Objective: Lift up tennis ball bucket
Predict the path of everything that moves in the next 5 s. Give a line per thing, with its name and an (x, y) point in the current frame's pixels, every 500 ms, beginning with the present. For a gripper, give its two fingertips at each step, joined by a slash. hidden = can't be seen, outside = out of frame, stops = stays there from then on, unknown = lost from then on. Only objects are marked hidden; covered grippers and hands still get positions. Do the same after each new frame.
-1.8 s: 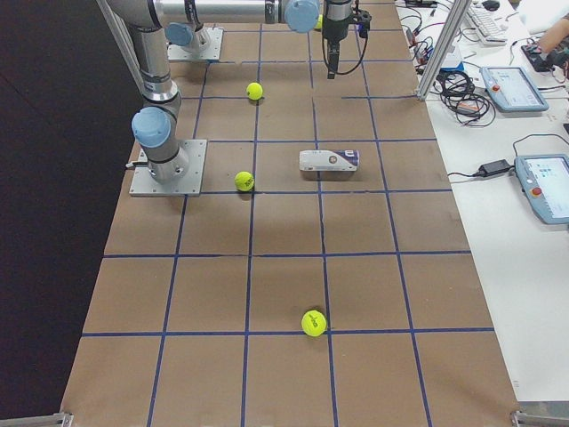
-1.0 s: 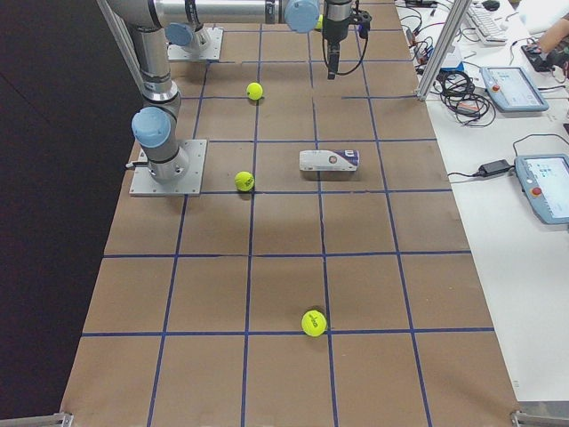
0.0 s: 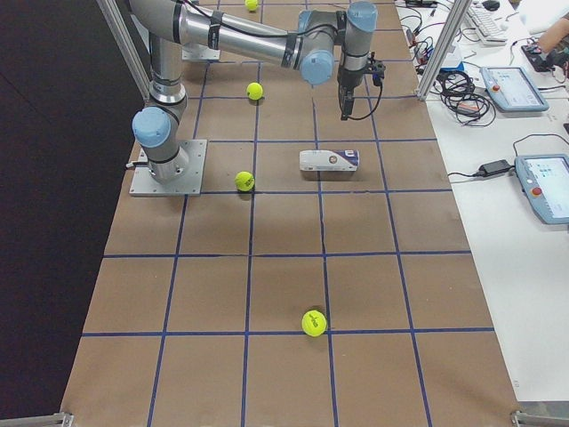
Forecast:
white tennis ball can: (329, 161) (329, 161) (329, 161) (329, 161) (335, 150) (343, 134) (352, 118) (355, 104) (354, 92) (353, 85) (352, 85)
robot's right gripper: (343, 101)/(344, 119) (341, 128)/(342, 145) (336, 146)/(336, 163) (333, 150)/(333, 166) (327, 153)/(327, 169) (328, 156)/(330, 168) (346, 128)/(354, 138) (351, 94)/(365, 98) (348, 85)/(363, 84) (342, 85)/(358, 82) (337, 88)/(357, 84)

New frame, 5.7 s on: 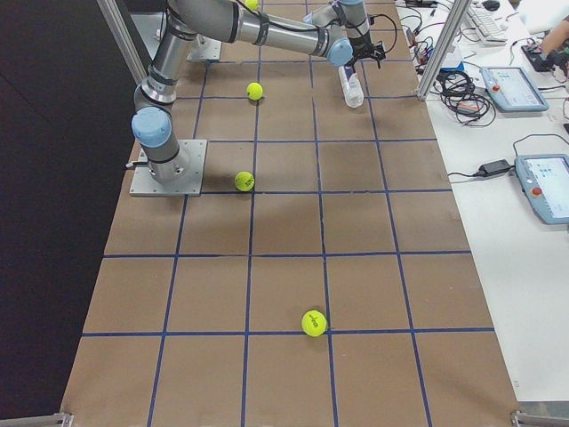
white tennis ball can: (351, 85) (351, 85) (351, 85) (351, 85) (353, 85) (354, 85) (355, 85) (358, 76) (362, 60) (359, 48) (353, 47)
robot's left gripper: outside outside (336, 4)/(339, 13) (352, 36)/(355, 40) (353, 54)/(355, 56) (351, 63)/(355, 63) (352, 67)/(355, 66) (359, 55)/(360, 54) (362, 35)/(363, 35) (361, 26)/(361, 26) (356, 28)/(356, 29)
robot's right gripper: (357, 71)/(379, 67) (354, 60)/(374, 66) (341, 70)/(352, 85) (333, 76)/(338, 93) (332, 77)/(337, 94) (332, 74)/(334, 91) stops

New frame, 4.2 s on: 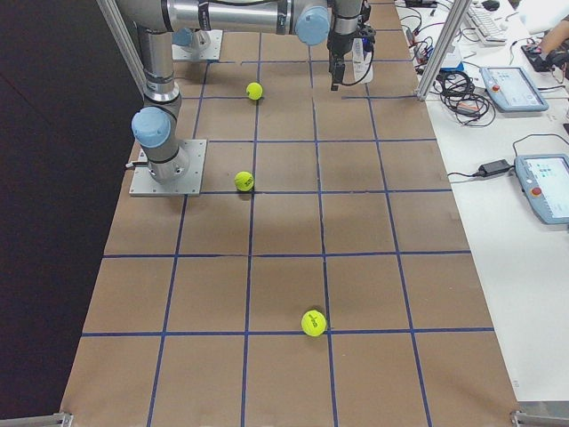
white tennis ball can: (363, 53) (356, 45) (351, 49) (345, 56) stops
robot's left gripper: (363, 32)/(363, 33) (359, 23)/(359, 24) (353, 32)/(353, 33) (348, 37)/(348, 38) (349, 24)/(349, 35) outside outside stops

